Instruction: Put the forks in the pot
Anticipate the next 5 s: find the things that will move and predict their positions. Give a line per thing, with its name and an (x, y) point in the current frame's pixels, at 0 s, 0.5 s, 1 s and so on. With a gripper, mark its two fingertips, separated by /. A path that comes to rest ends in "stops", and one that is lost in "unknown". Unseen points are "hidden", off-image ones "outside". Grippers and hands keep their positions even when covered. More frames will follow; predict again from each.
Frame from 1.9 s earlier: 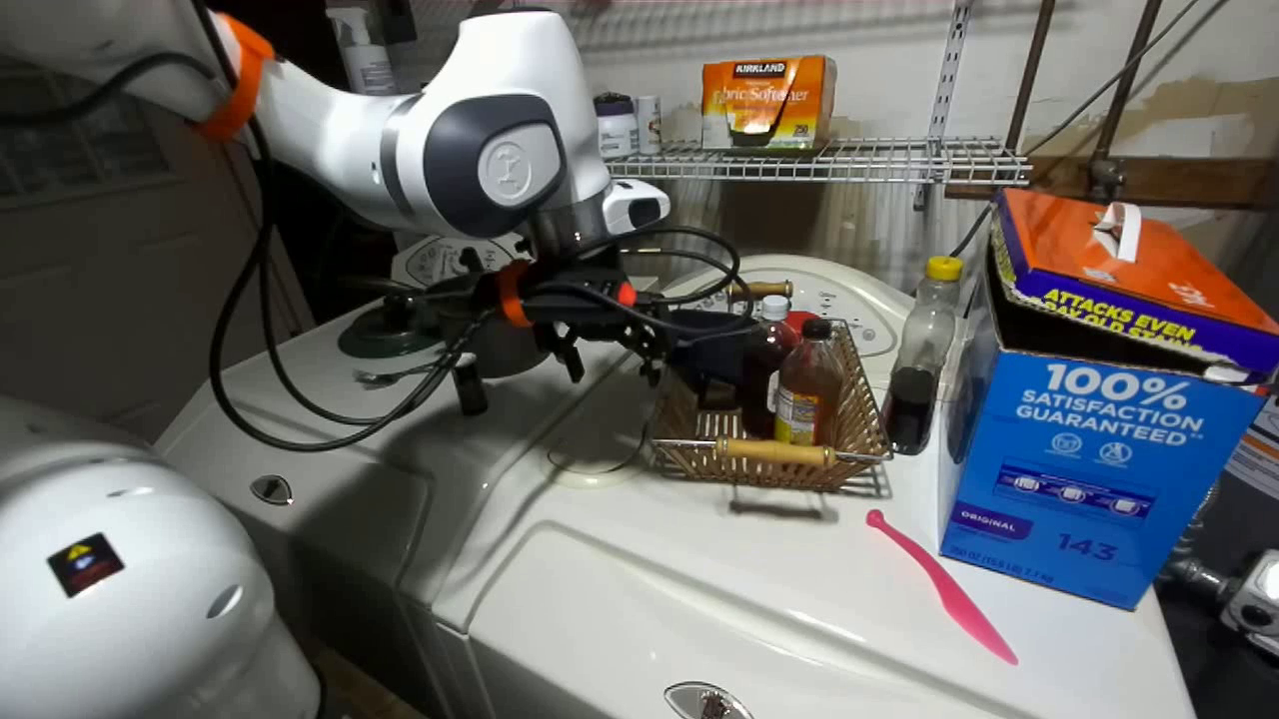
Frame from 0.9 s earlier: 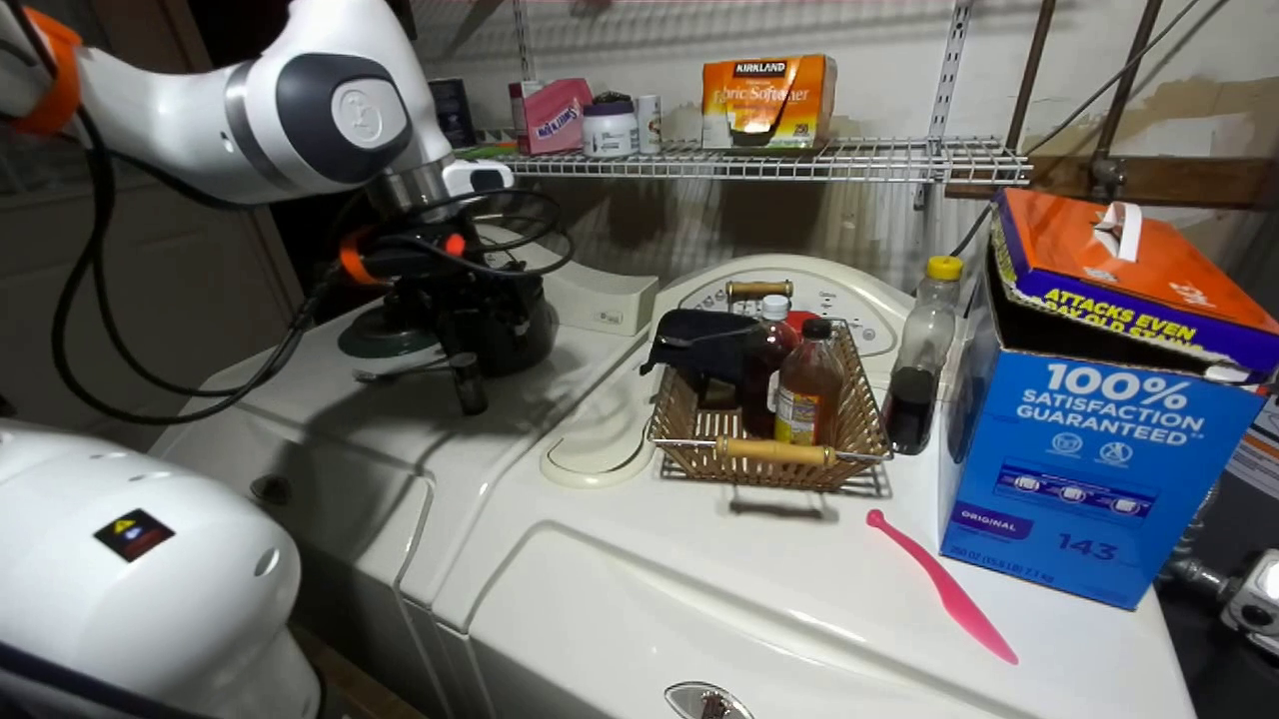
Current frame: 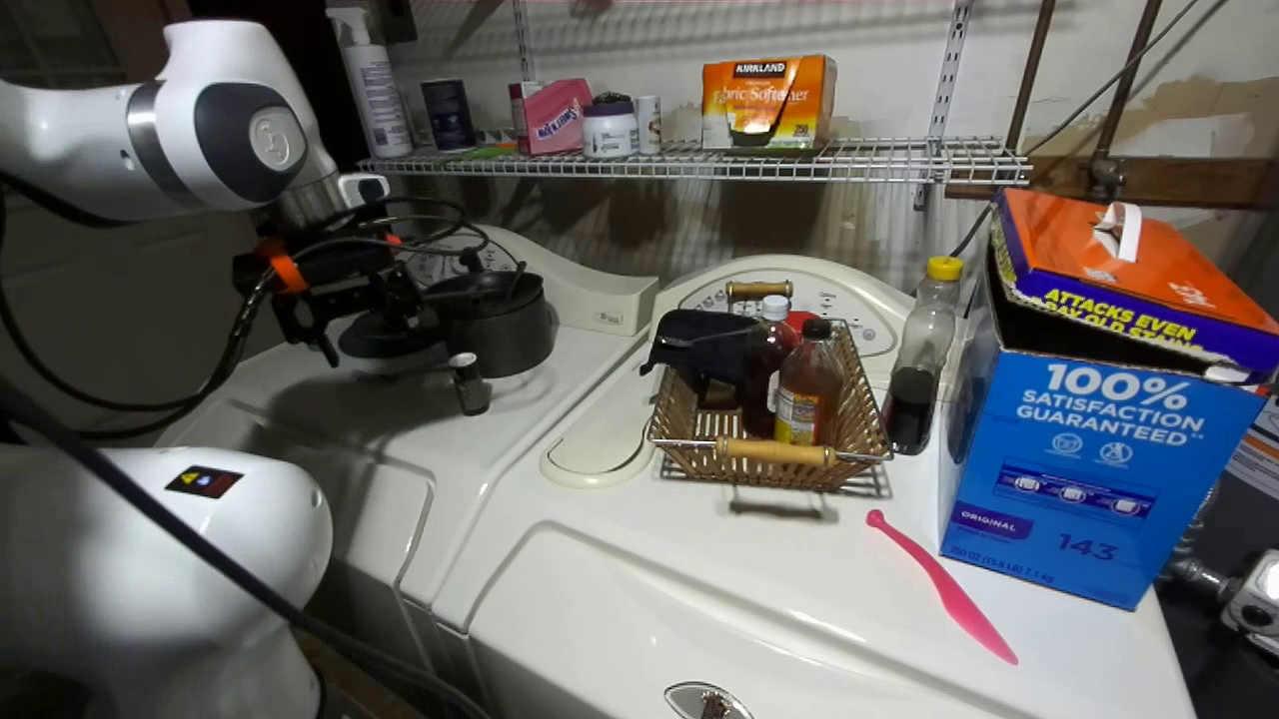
gripper: (415, 341)/(344, 361) (408, 352)/(338, 373) (370, 343)/(302, 373) (334, 338)/(277, 376) (320, 334)/(278, 372) (323, 333)/(290, 368) (309, 341)/(283, 376) (320, 342)/(313, 372) (344, 346)/(347, 370) (363, 346)/(371, 367) (386, 355)/(393, 375)

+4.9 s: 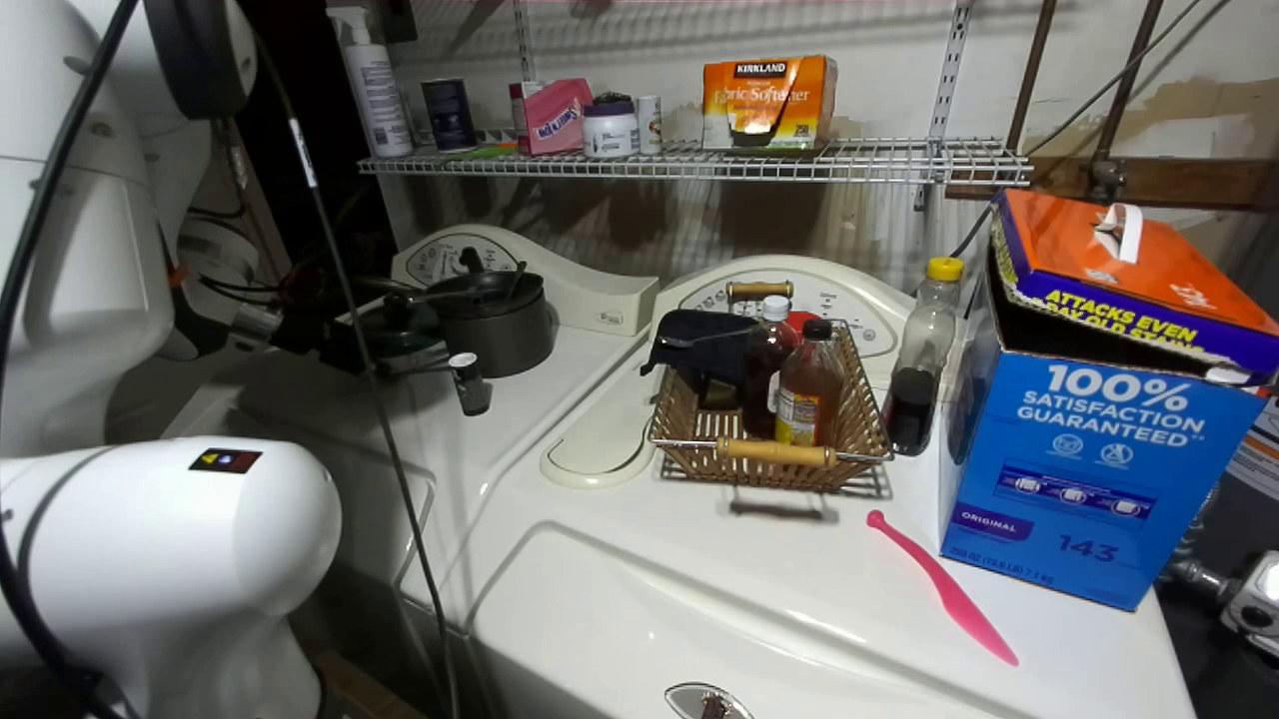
metal forks: (404, 372) (404, 372) (404, 372) (404, 371) (401, 369) (391, 369) (371, 361) (347, 339) (343, 316) (387, 287) (430, 259)
gripper: (381, 351)/(388, 371) (393, 358)/(401, 377) (402, 366)/(408, 379) (405, 370)/(407, 373) (401, 370)/(401, 372) (384, 377)/(384, 378) (354, 363)/(353, 365) (331, 335)/(330, 337) (325, 309)/(323, 311) (352, 274)/(350, 277) (415, 250)/(413, 252)

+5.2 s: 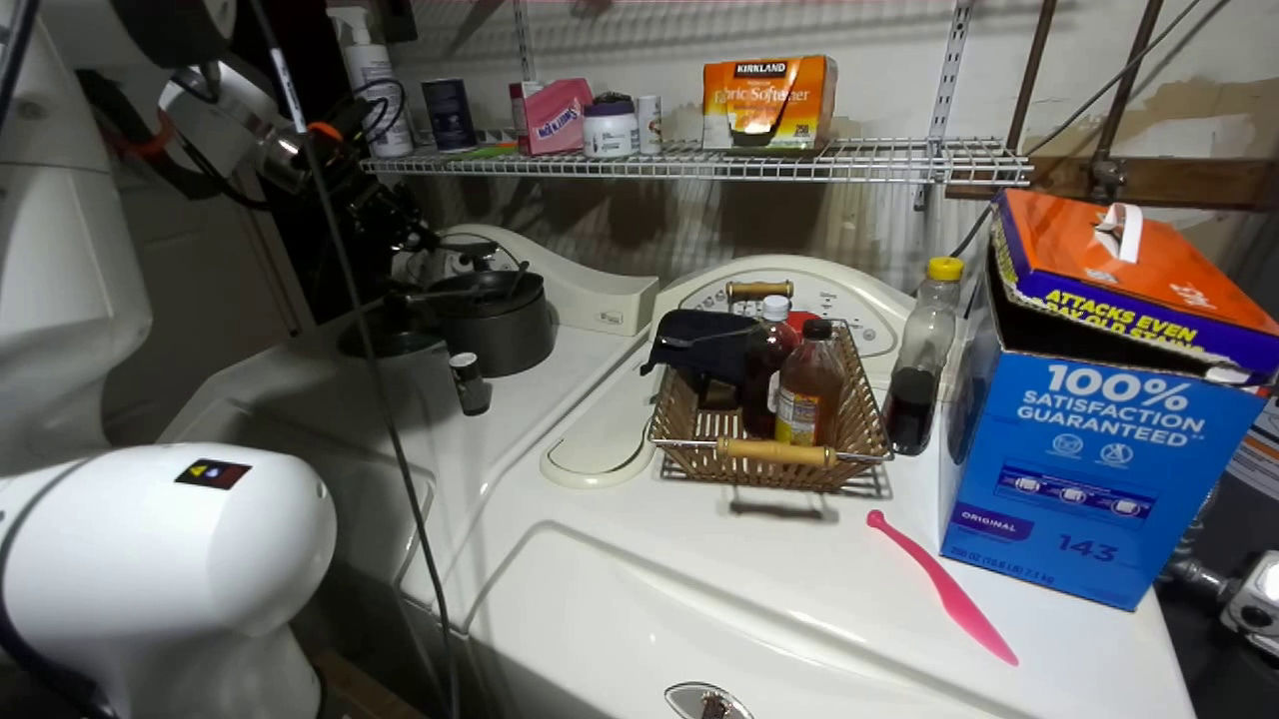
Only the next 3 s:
metal forks: (448, 248) (459, 265) (471, 283) (465, 292) (452, 296) stops
gripper: (438, 243)/(436, 246) (474, 253)/(472, 255) (488, 274)/(487, 276) (489, 268)/(478, 287) (448, 230)/(426, 265) (372, 239)/(331, 268) (215, 238)/(151, 271)

